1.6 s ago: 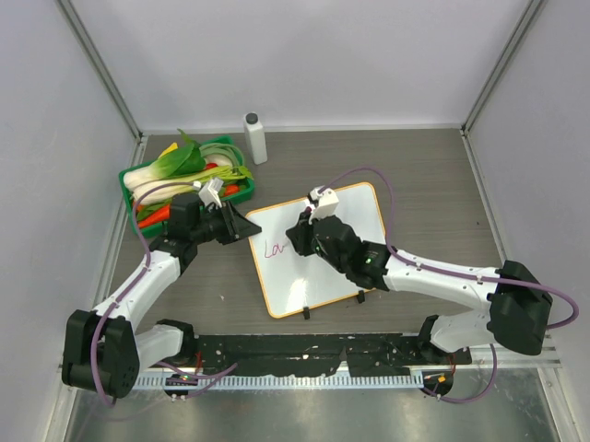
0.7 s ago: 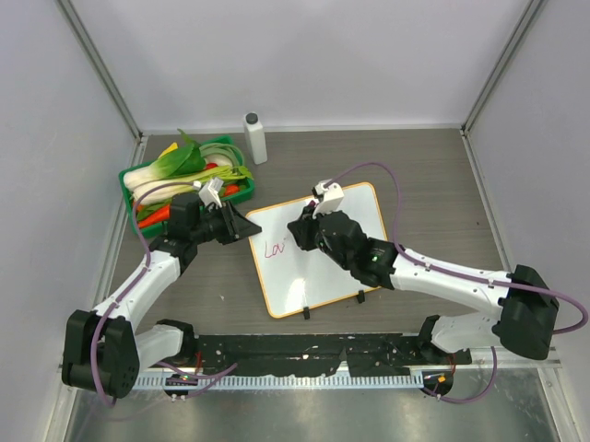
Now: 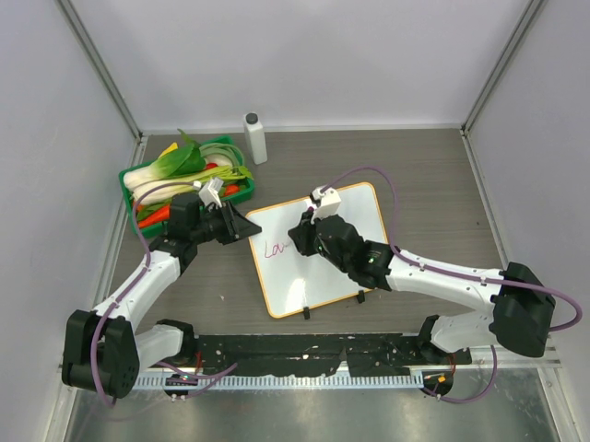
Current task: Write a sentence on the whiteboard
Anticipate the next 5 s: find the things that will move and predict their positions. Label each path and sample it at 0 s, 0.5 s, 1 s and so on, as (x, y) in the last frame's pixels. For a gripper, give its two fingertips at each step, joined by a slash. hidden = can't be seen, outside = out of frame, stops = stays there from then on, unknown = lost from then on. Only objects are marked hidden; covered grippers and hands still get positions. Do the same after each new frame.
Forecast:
magenta-capped marker: (299, 227) (298, 227) (300, 226) (301, 224) (299, 225) (298, 228) (301, 229) (306, 227) (312, 224) (319, 222) (317, 220)
robot's right gripper: (291, 232)/(295, 231) (292, 232)/(295, 231) (295, 229)/(298, 229) (296, 226)/(300, 225) (292, 228)/(296, 227) (291, 234)/(294, 233) (293, 234)/(297, 234) (298, 233)/(301, 232) (306, 225)/(310, 224) stops

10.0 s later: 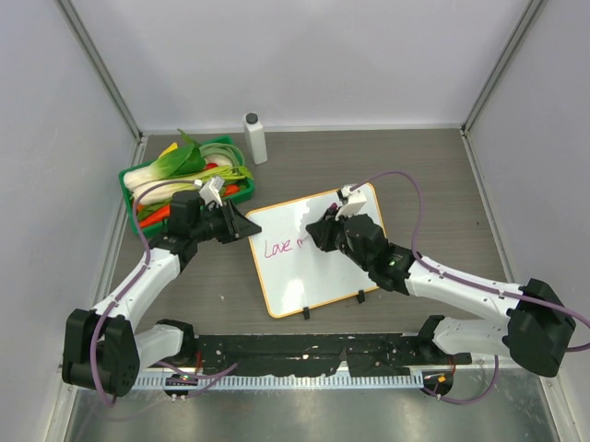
magenta-capped marker: (318, 223) (320, 222) (322, 223) (324, 223) (324, 221) (323, 215) (323, 202) (326, 198) (324, 197) (328, 198) (329, 202)
robot's left gripper: (255, 229)/(259, 228) (255, 229)/(259, 228) (255, 229)/(259, 228) (256, 229)/(260, 228) (246, 233)/(262, 228) (228, 200)/(251, 202) (290, 220)/(300, 230) (305, 222)/(306, 223) (303, 222)/(304, 223) (305, 225)/(305, 226) (304, 229)/(304, 229)
robot's right gripper: (310, 226)/(313, 225) (312, 222)/(316, 222) (315, 226)/(318, 226) (316, 231)/(320, 230) (314, 224)/(318, 224) (309, 220)/(312, 219) (306, 208)/(308, 207) (306, 209)/(307, 208) (303, 212)/(313, 211) (300, 216)/(302, 215) (301, 214)/(304, 212)

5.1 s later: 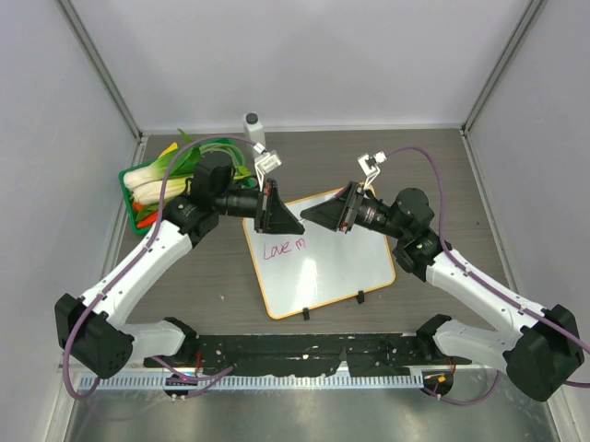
magenta-capped marker: (329, 203) (328, 207) (340, 214) (344, 214) (341, 218) (339, 216) (338, 218) (337, 218) (337, 219) stops
robot's left gripper: (304, 229)/(304, 230) (301, 228)/(304, 235) (247, 220)/(266, 222) (250, 233)/(262, 227) (264, 220)/(265, 219) stops
robot's right gripper: (301, 214)/(304, 212) (302, 217)/(303, 216) (325, 213)/(328, 213) (330, 213)/(333, 213) (327, 217)/(330, 216) (327, 215)/(330, 215) (324, 219)/(327, 219) (327, 218)/(331, 218) (324, 220)/(328, 219) (321, 227)/(325, 226) (325, 226)/(329, 225)

